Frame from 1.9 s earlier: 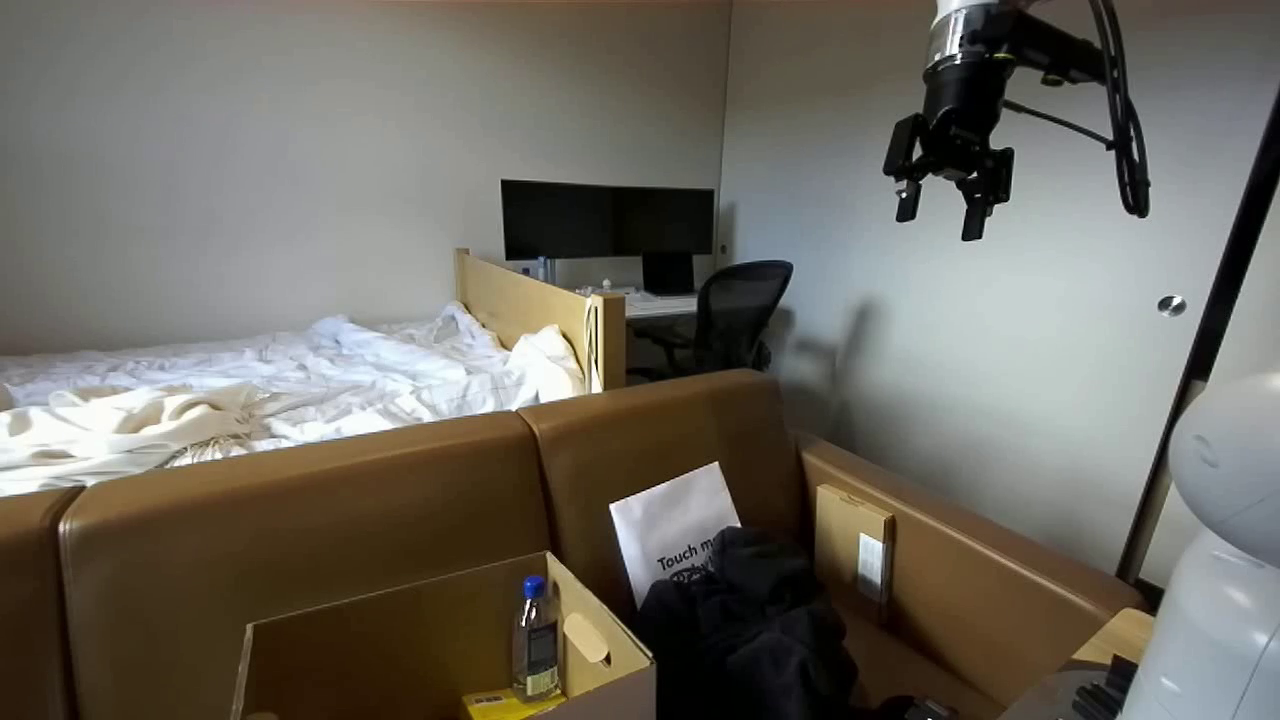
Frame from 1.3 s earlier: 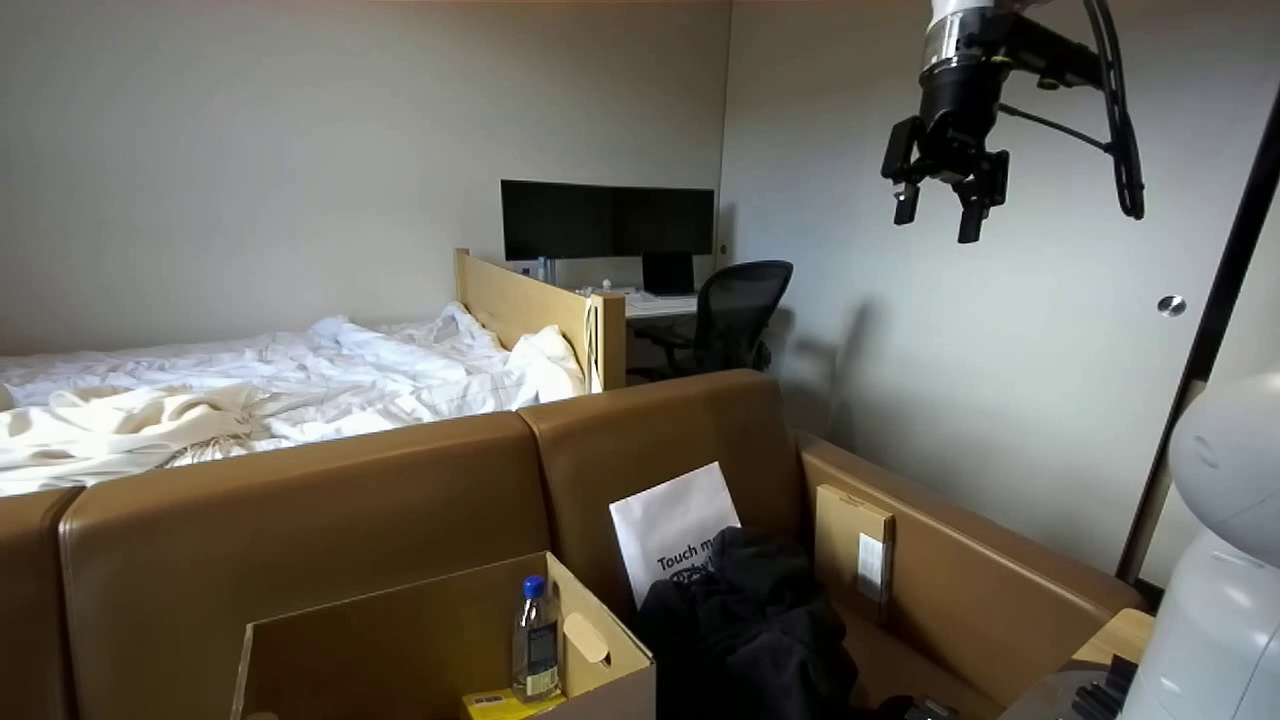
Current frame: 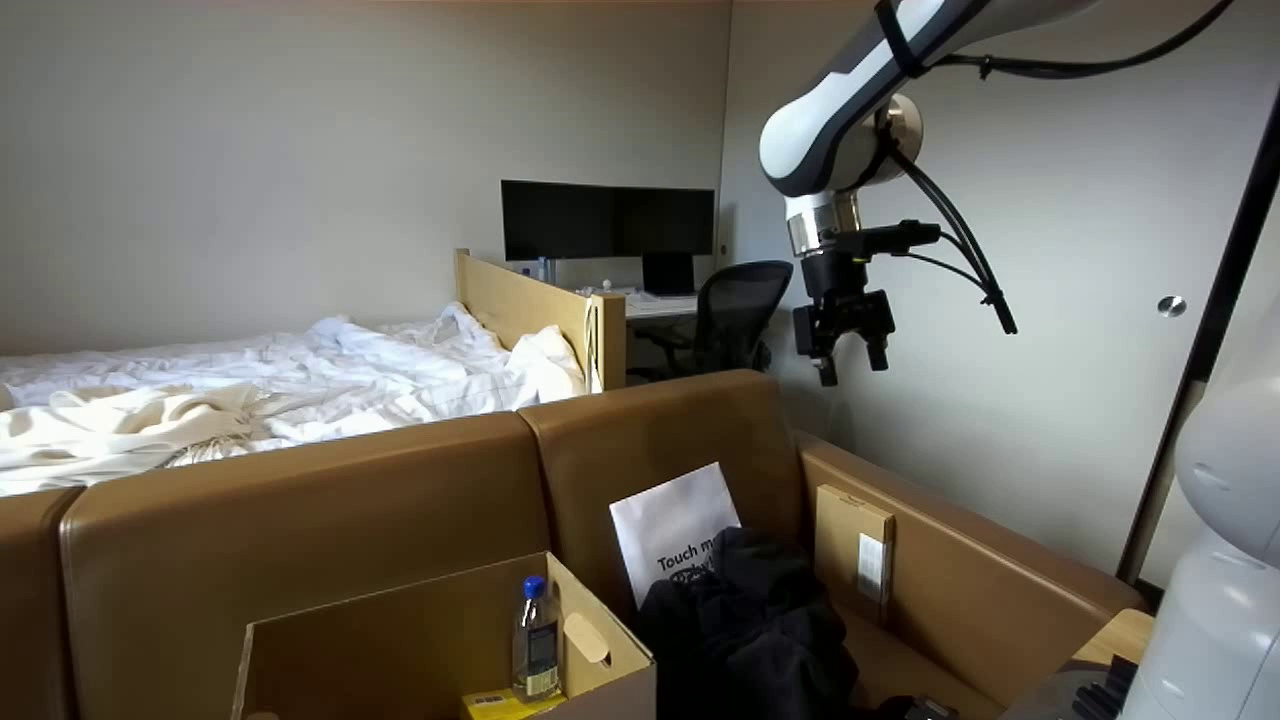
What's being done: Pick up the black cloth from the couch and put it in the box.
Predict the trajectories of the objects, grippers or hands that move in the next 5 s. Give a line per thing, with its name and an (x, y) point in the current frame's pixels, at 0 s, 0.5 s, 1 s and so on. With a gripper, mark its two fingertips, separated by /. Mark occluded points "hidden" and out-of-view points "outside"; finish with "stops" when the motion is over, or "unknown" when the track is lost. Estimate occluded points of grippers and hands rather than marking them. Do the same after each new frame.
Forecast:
black cloth hoodie: (746, 634) (746, 634) (746, 634) (746, 634) (746, 635) (746, 636) (748, 639) (750, 642) (749, 637) (744, 613) (740, 570)
gripper: (881, 371)/(834, 386) (852, 442)/(804, 457) (850, 433)/(804, 451) (814, 418)/(773, 445) (785, 518)/(739, 536) (774, 568)/(731, 593) (783, 585)/(750, 610) (779, 576)/(766, 585) (759, 564)/(756, 566) (728, 474)/(725, 476) (730, 357)/(727, 360)

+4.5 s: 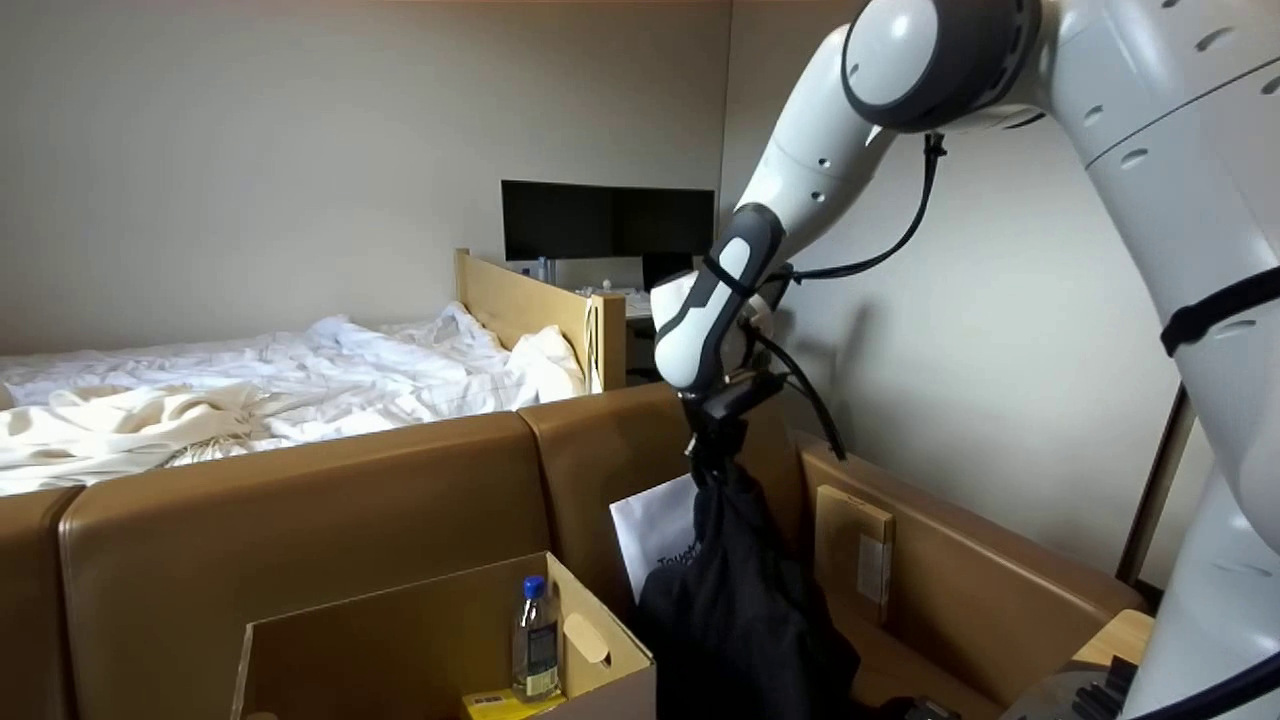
black cloth hoodie: (744, 616) (740, 573) (736, 510) (639, 401) (640, 357) (627, 321) (613, 271) (549, 253) (452, 319) (471, 416) (468, 477)
gripper: (730, 481)/(727, 483) (729, 365)/(726, 368) (707, 238)/(704, 242) (650, 97)/(646, 100) (659, 38)/(654, 41) outside outside outside outside (454, 37)/(448, 39) (419, 155)/(412, 155)

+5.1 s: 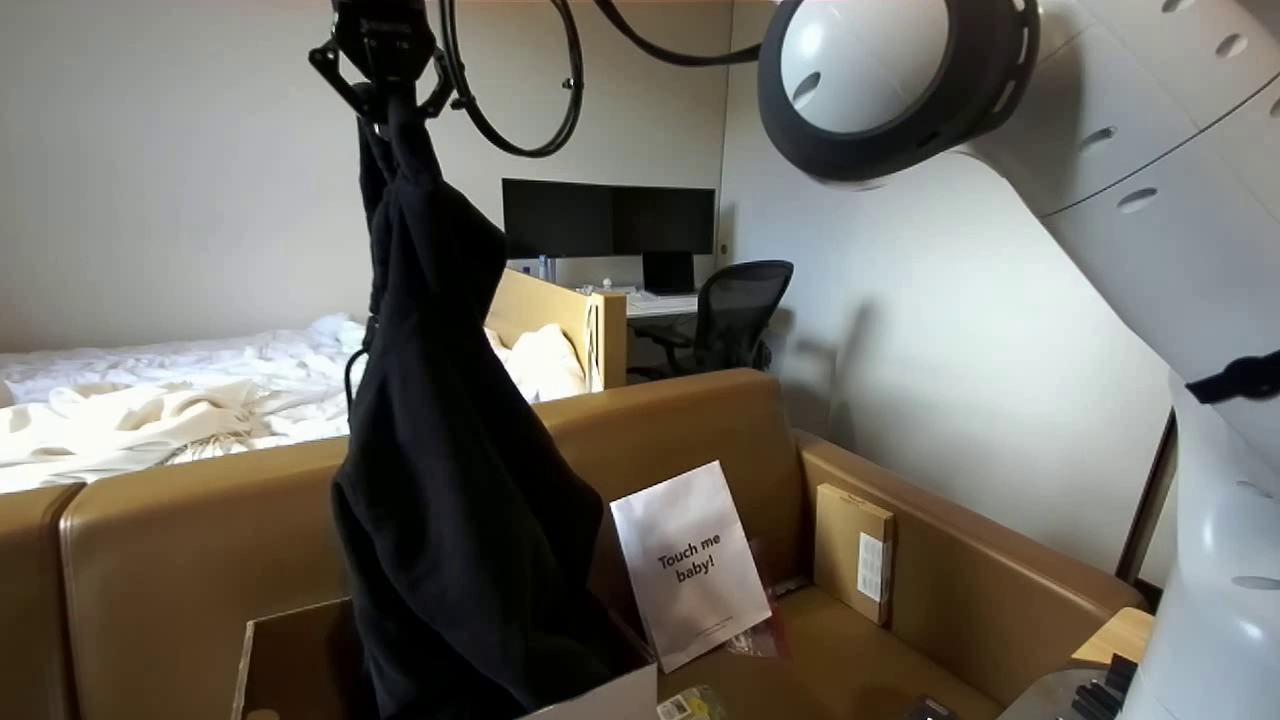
black cloth hoodie: (464, 492) (455, 509) (413, 581) (406, 635) (418, 652) (424, 661) stops
gripper: (415, 169)/(407, 169) (412, 190)/(404, 190) (340, 365)/(332, 365) (376, 522)/(369, 524) (416, 617)/(410, 620) (409, 678)/(389, 688) (436, 574)/(408, 578) (469, 389)/(433, 396) (451, 199)/(394, 200) (438, 102)/(379, 75) (361, 50)/outside

